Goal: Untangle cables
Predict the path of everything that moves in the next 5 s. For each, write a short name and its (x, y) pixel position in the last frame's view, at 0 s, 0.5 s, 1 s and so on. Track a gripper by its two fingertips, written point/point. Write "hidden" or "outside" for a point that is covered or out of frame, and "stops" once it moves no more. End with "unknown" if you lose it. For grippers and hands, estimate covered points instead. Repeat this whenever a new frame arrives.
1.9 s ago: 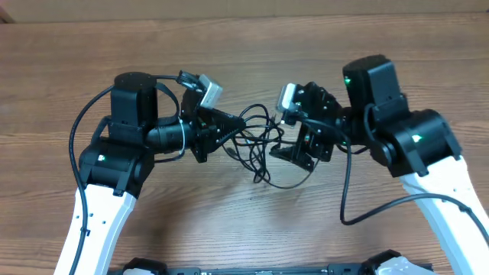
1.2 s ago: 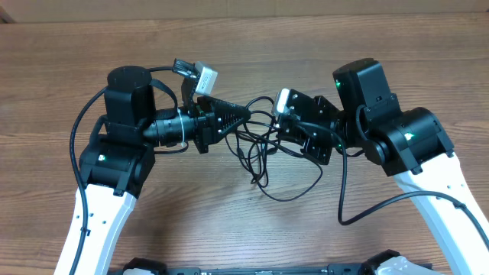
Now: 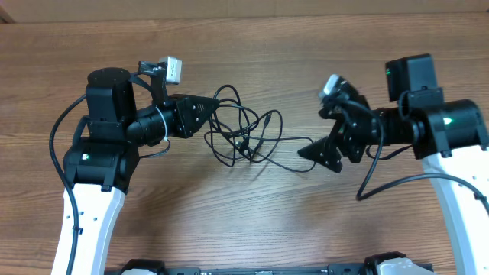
thin black cable: (256, 143) (250, 143) (256, 150) (315, 138) (374, 127) (421, 135) (460, 158) (468, 163) stops
long black USB cable: (235, 128) (233, 128) (231, 128) (225, 131) (220, 133) (214, 134) (209, 135) (220, 136) (235, 136) (253, 136) (254, 137)
short black USB cable: (232, 133) (231, 133) (229, 133) (224, 134) (218, 135) (213, 136) (207, 137) (218, 138) (232, 139) (248, 139) (248, 141)
robot's left gripper: (216, 102)/(216, 102) (216, 102)/(216, 102) (217, 102)/(217, 102) (216, 105)/(216, 105) (196, 107)/(196, 107) (178, 109)/(179, 109) (178, 109)/(178, 109) (193, 107)/(193, 107) (219, 115)/(219, 115) (237, 111)/(237, 111) (237, 104)/(237, 104)
robot's right gripper: (301, 151)/(318, 115) (267, 170)/(274, 135) (259, 156)/(260, 156) (280, 123)/(280, 123) (442, 85)/(442, 85) outside outside outside (339, 100)/(353, 80) (266, 152)/(273, 125) (267, 139)/(267, 139)

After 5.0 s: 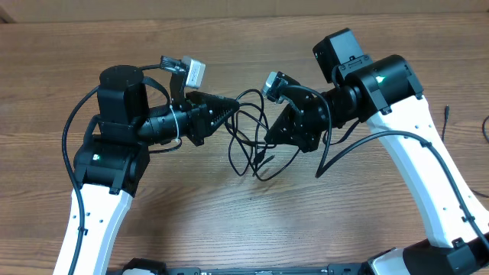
long black USB cable: (254, 137) (251, 139) (234, 139) (228, 133) (240, 137) (249, 146) (246, 134) (244, 123) (261, 139) (294, 122) (339, 96)
short black USB cable: (248, 141) (245, 142) (228, 141) (217, 136) (226, 140) (234, 148) (230, 138) (228, 130) (238, 151) (244, 162) (283, 159)
robot's left gripper: (237, 104)/(237, 104) (236, 102)/(236, 102) (205, 117)/(205, 117) (202, 112)/(202, 112) (239, 112)/(239, 112) (242, 108)/(242, 109) (237, 92)/(237, 92) (227, 59)/(227, 59) (213, 99)/(213, 99) (186, 121)/(186, 121) (158, 137)/(192, 117)
robot's right gripper: (267, 139)/(267, 139) (242, 155)/(242, 155) (278, 126)/(278, 126) (355, 97)/(370, 86) (304, 152)/(312, 113) (271, 168)/(270, 148) (260, 157)/(259, 133) (241, 132)/(241, 132) (258, 119)/(258, 119) (317, 86)/(317, 86) (348, 76)/(348, 76)

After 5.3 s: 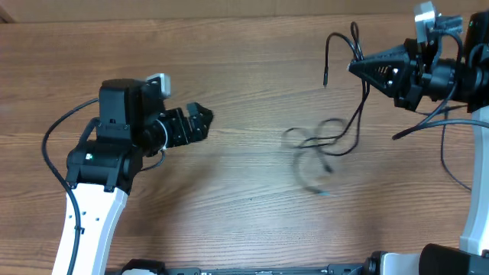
long black USB cable: (346, 93) (361, 76) (375, 58) (380, 61) (370, 95) (362, 123) (361, 124) (362, 125) (359, 86) (386, 69) (416, 71)
short black USB cable: (312, 159) (328, 129) (345, 98) (350, 84) (336, 92) (325, 99) (325, 99) (325, 99) (322, 95) (311, 105) (311, 105)
robot's left gripper: (181, 120)/(215, 114) (221, 116)/(247, 134) (217, 115)/(245, 130) (216, 115)/(245, 130) (214, 120)/(244, 132) (192, 119)/(228, 126) (186, 117)/(223, 124) stops
robot's right gripper: (351, 65)/(351, 65) outside outside (393, 20)/(394, 21) (349, 48)/(358, 47) (335, 111)/(373, 118) (328, 138)/(360, 153) (340, 140)/(340, 140) (359, 36)/(359, 36) outside outside

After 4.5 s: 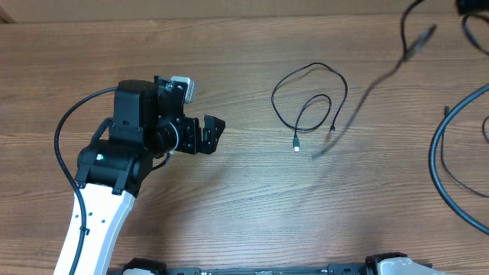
long black USB cable: (386, 69) (416, 71) (447, 73) (457, 91) (460, 106) (455, 113) stops
short black USB cable: (311, 105) (311, 105) (311, 105) (311, 105) (311, 105) (311, 105) (311, 105) (311, 105) (310, 104) (306, 104) (300, 102)
robot's right gripper: outside outside outside outside outside (430, 30)/(451, 59) (320, 40)/(350, 57) (278, 66)/(311, 83) (282, 100)/(308, 120) (262, 86)/(289, 102) (258, 84)/(283, 97)

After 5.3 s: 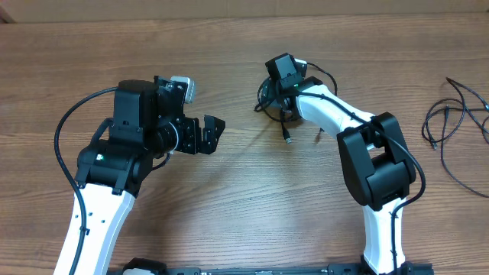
short black USB cable: (296, 101) (296, 101) (316, 65) (407, 86) (478, 107) (470, 124) (468, 135) stops
robot's left gripper: (186, 117)/(223, 124) (186, 117)/(223, 124) (186, 117)/(223, 124) (186, 117)/(223, 124) (186, 117)/(223, 124) (186, 117)/(223, 124) (186, 117)/(223, 124) (186, 117)/(223, 124) (185, 118)/(223, 124) (166, 120)/(207, 129) (139, 143)/(183, 151)
robot's right gripper: (271, 95)/(298, 101) (290, 103)/(290, 103) outside outside outside outside (417, 56)/(448, 81) (361, 59)/(394, 74) stops

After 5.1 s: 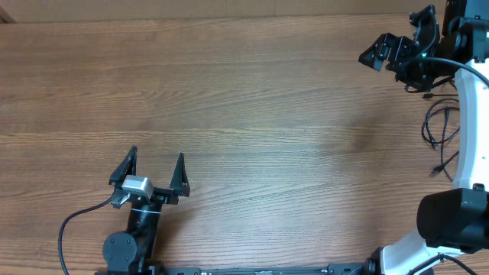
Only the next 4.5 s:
robot's left gripper: (137, 147)/(180, 153) (140, 159)/(180, 162) stops
robot's right gripper: (361, 59)/(394, 74) (361, 59)/(394, 74) (361, 60)/(394, 74) (362, 60)/(395, 74) (351, 39)/(392, 44) (355, 90)/(397, 86) (351, 142)/(392, 133) (345, 157)/(383, 150) stops

